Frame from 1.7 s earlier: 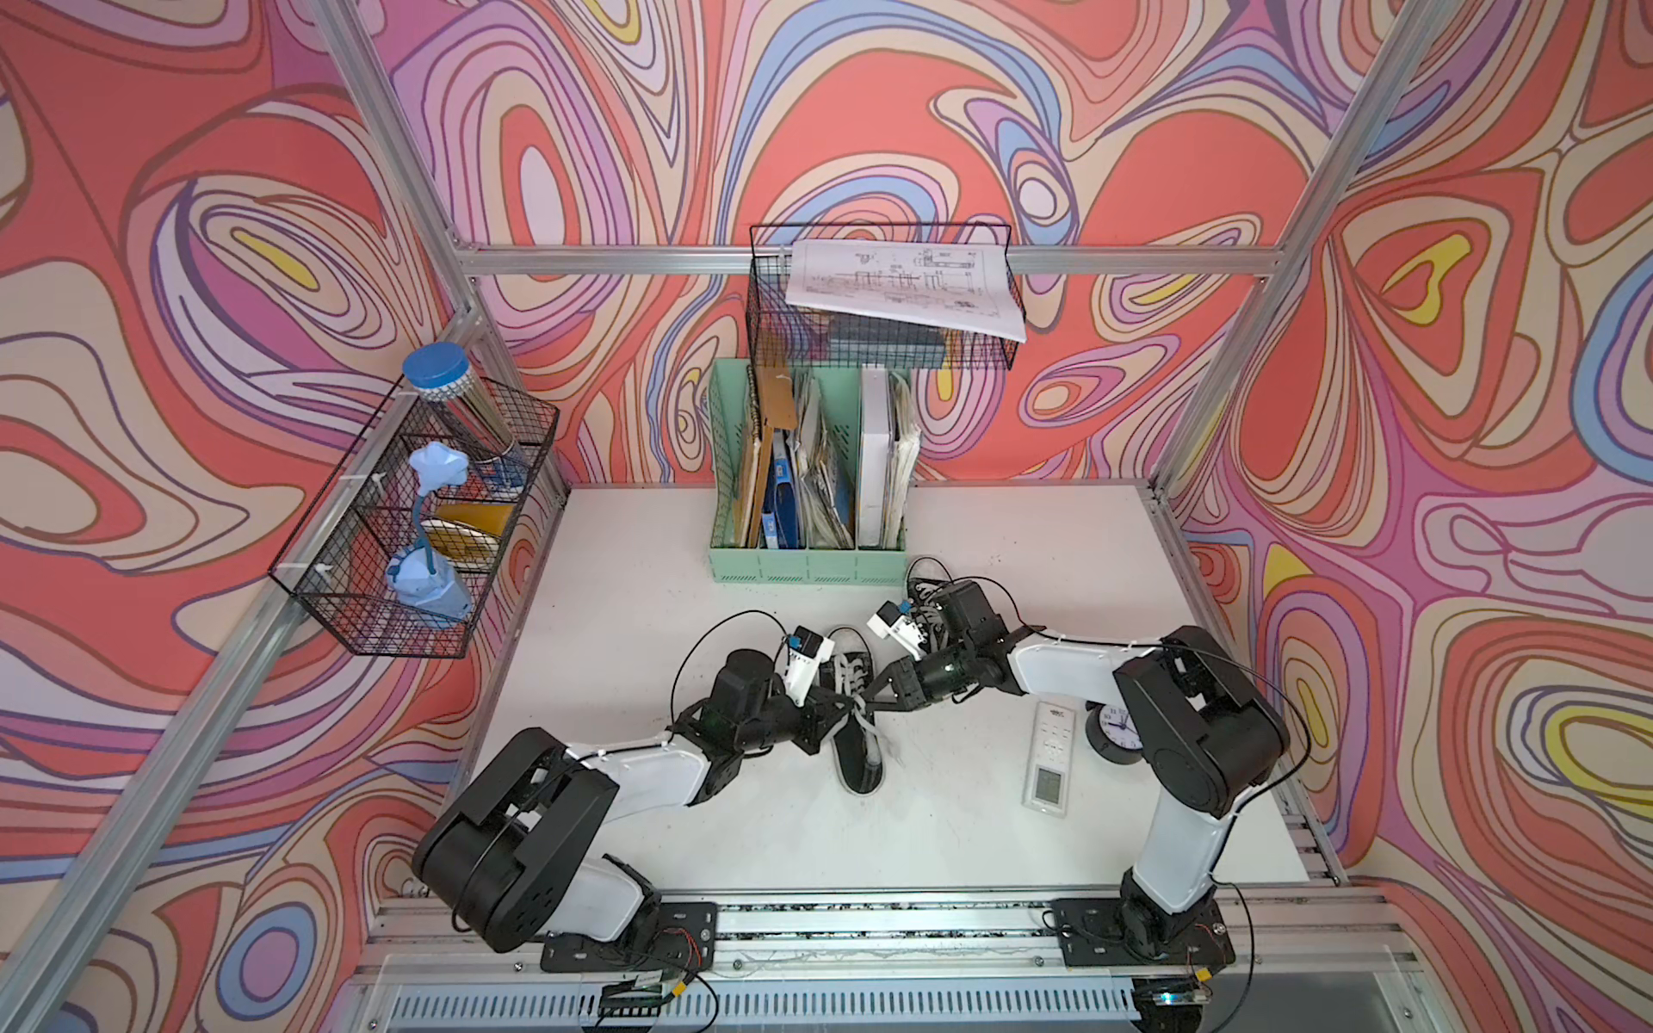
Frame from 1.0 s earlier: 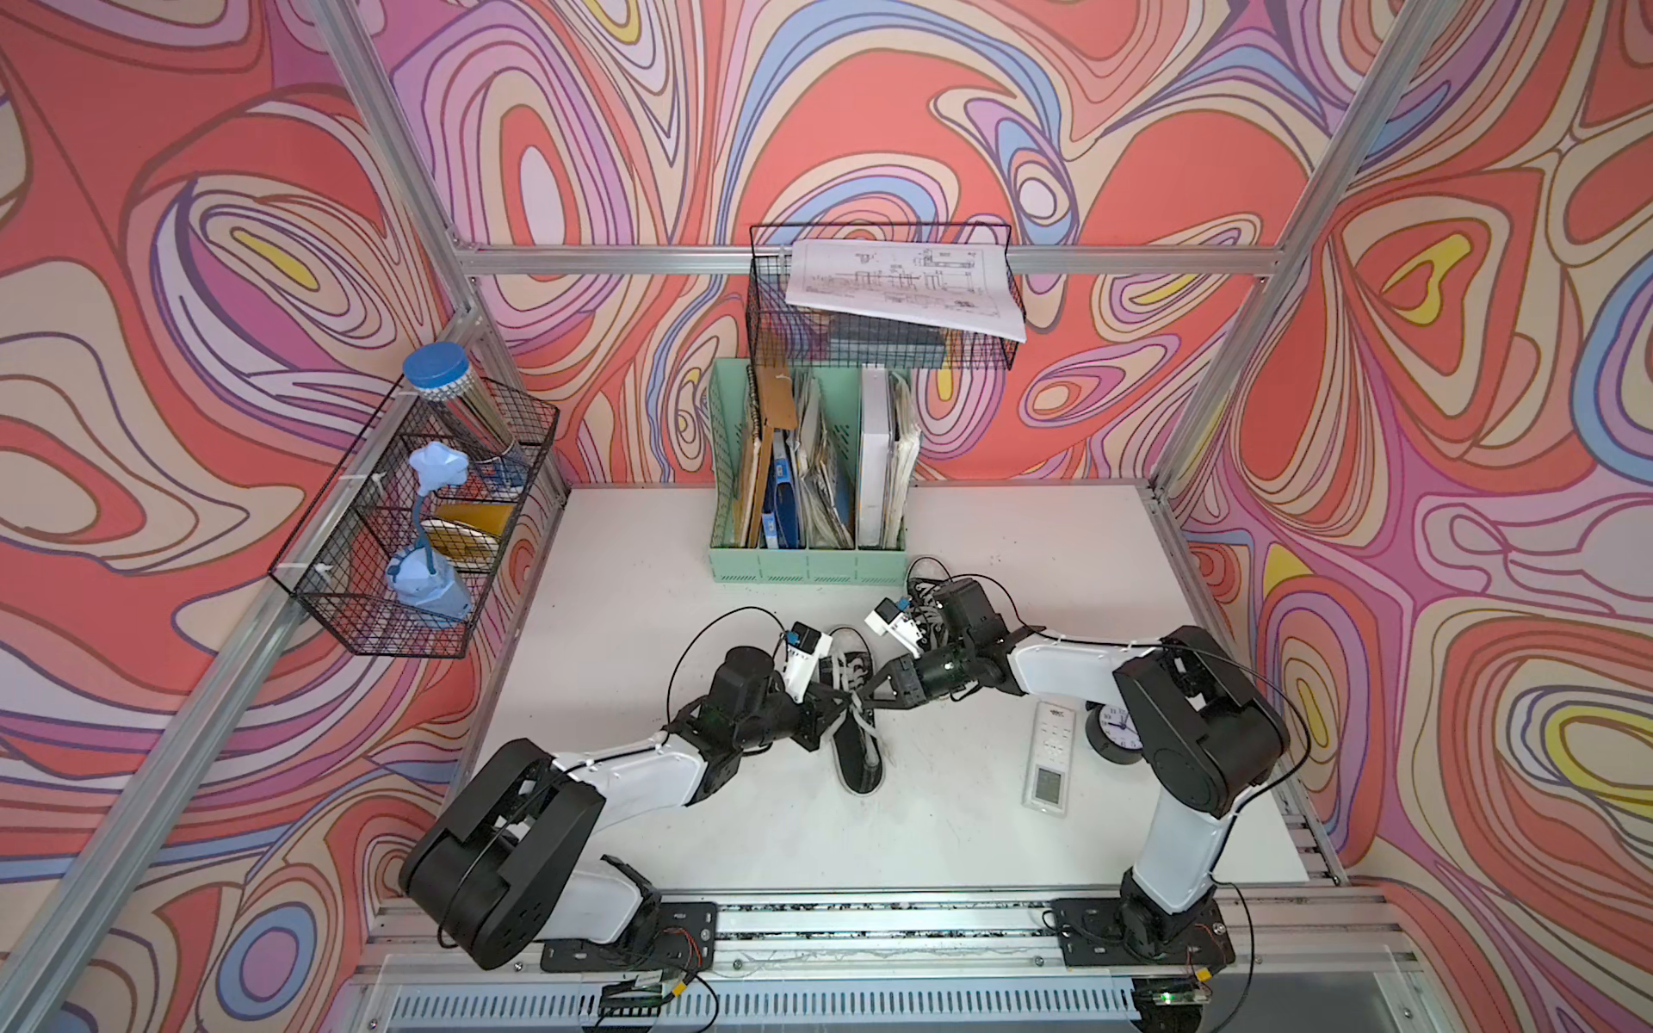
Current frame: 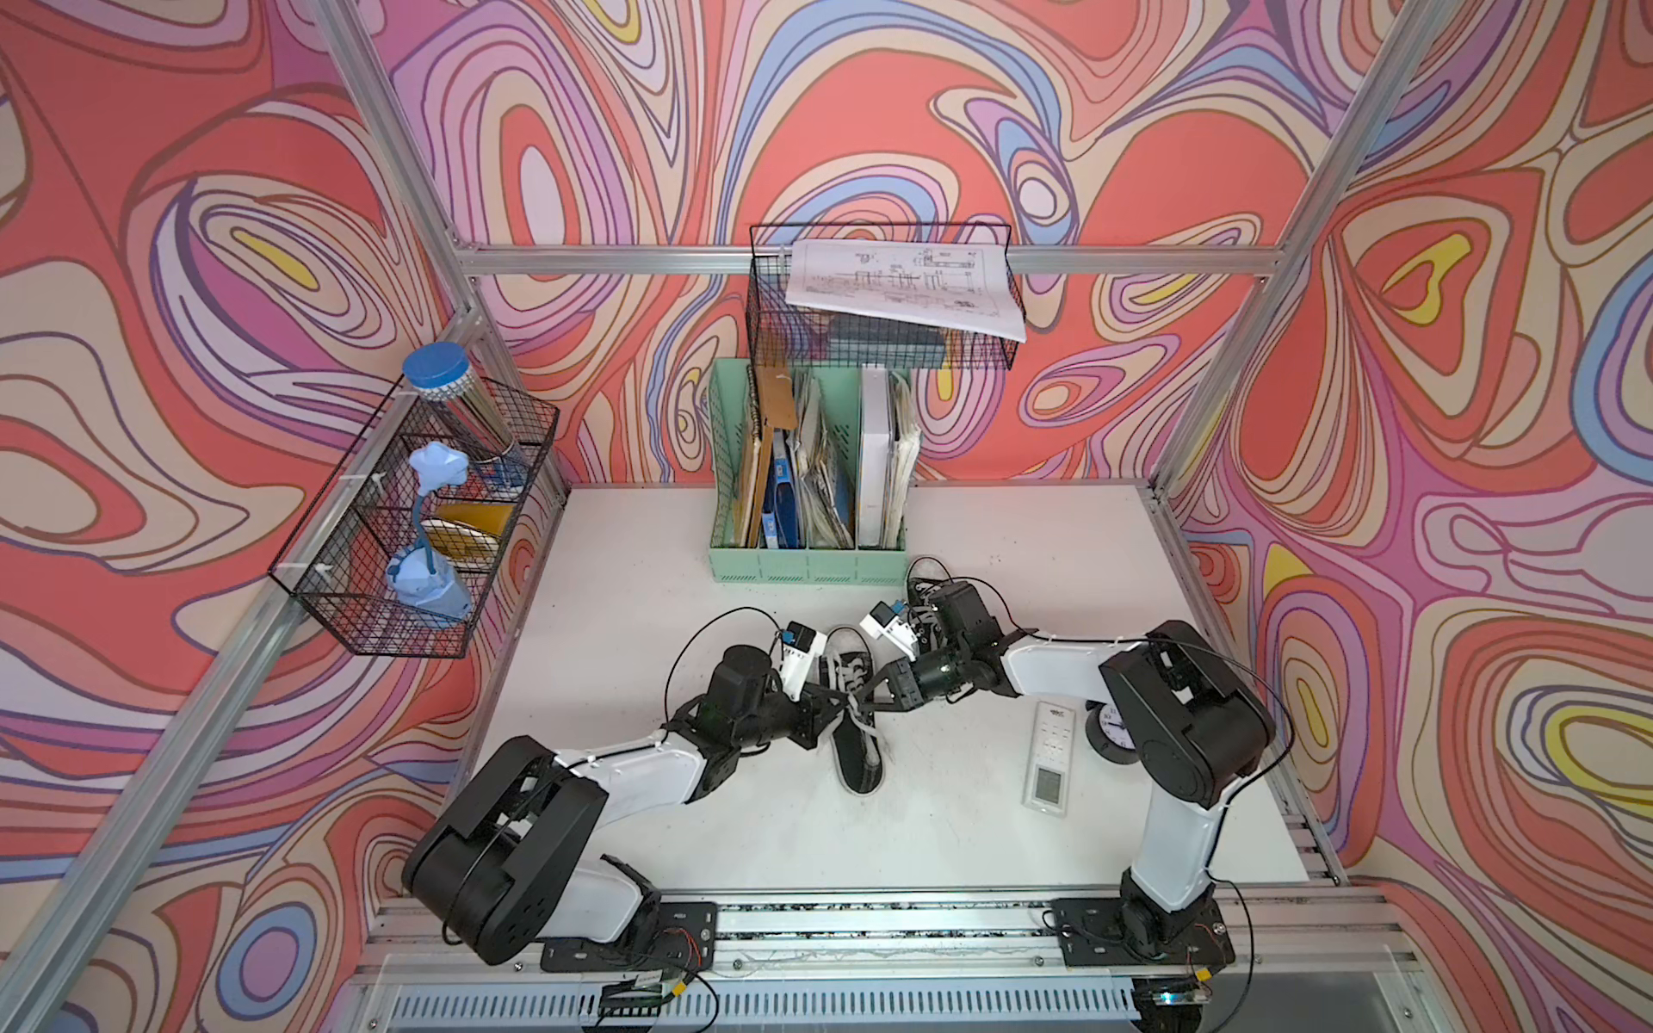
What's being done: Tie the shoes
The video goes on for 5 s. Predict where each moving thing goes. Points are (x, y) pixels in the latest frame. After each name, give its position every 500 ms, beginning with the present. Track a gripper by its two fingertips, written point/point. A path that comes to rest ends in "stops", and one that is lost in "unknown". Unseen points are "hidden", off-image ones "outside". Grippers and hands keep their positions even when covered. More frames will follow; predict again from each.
robot's left gripper: (847, 700)/(848, 700) (842, 699)/(849, 703) (836, 696)/(851, 703) (820, 692)/(850, 698) (826, 668)/(860, 674) (814, 689)/(853, 697) (803, 682)/(843, 690) (803, 681)/(842, 686) (830, 675)/(842, 676) (834, 682)/(835, 682) (831, 692)/(832, 692)
robot's right gripper: (853, 705)/(854, 705) (856, 699)/(857, 699) (860, 698)/(861, 697) (861, 700)/(862, 699) (861, 700)/(862, 699) (861, 699)/(863, 699) (862, 699)/(863, 698) (862, 699)/(863, 698) (864, 699)/(866, 698) (882, 699)/(884, 698) (893, 712)/(895, 712)

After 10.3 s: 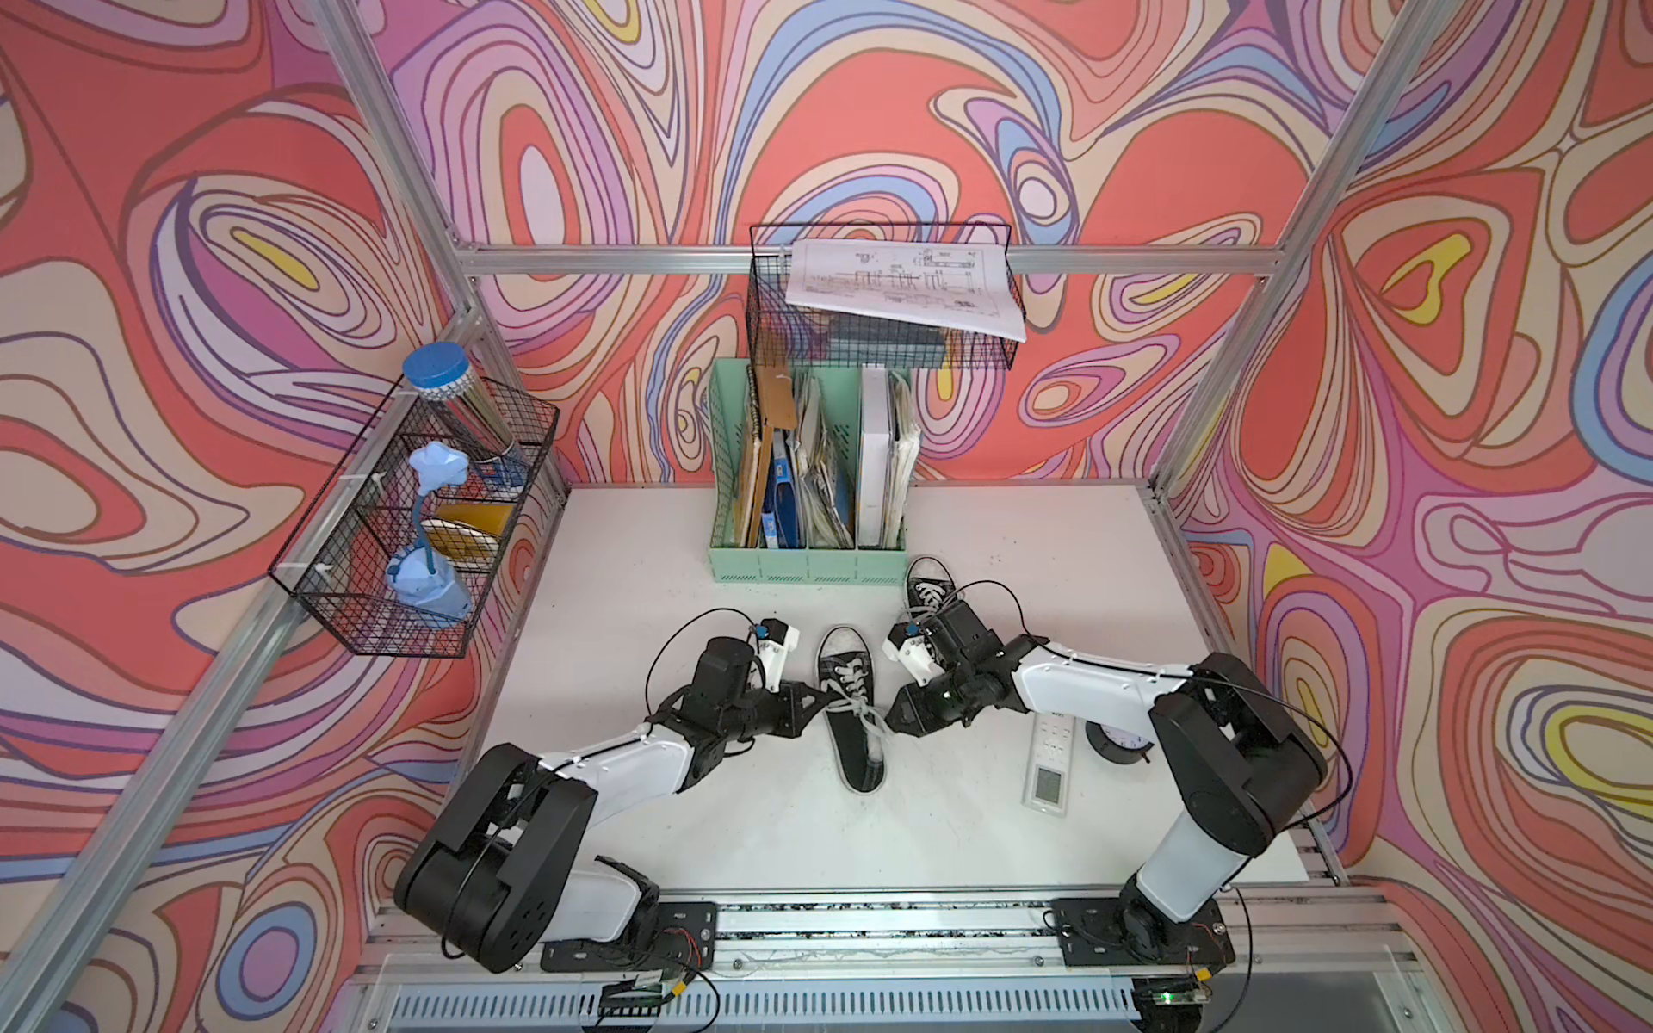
robot's left gripper: (825, 700)/(826, 700) (826, 700)/(827, 700) (823, 699)/(823, 699) (823, 703)/(824, 703) (824, 704)/(843, 704) (813, 697)/(842, 700) (803, 704)/(836, 706) (788, 723)/(826, 727) (820, 706)/(847, 711) stops

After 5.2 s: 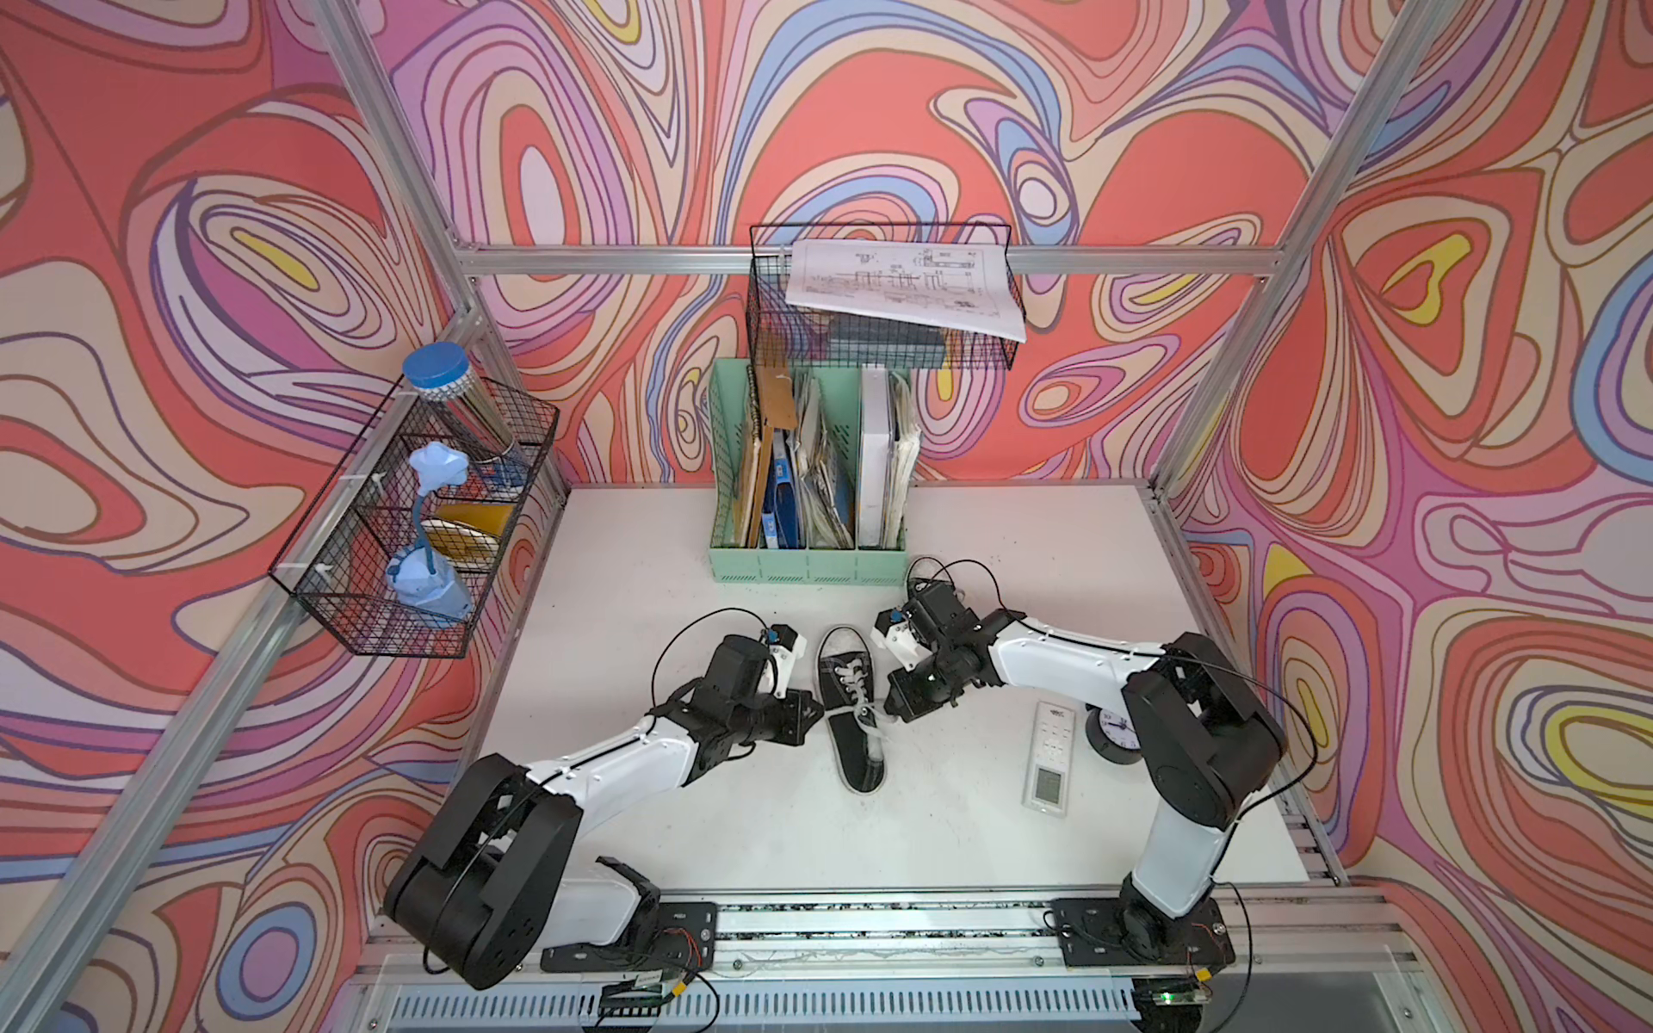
robot's left gripper: (820, 711)/(821, 711) (817, 710)/(819, 711) (813, 719)/(814, 720) (811, 721)/(812, 721) (814, 723)/(815, 723) (804, 714)/(822, 716) (770, 694)/(805, 697) (657, 632)/(725, 623) (629, 662)/(694, 658) (629, 634)/(690, 631) (629, 625)/(691, 621)
robot's right gripper: (889, 709)/(892, 708) (893, 700)/(895, 699) (896, 700)/(899, 699) (898, 700)/(901, 699) (895, 700)/(899, 698) (885, 679)/(901, 672) (889, 637)/(910, 633) (987, 605)/(1053, 604) (1019, 628)/(1085, 624) (1040, 596)/(1105, 598) (1043, 593)/(1107, 598)

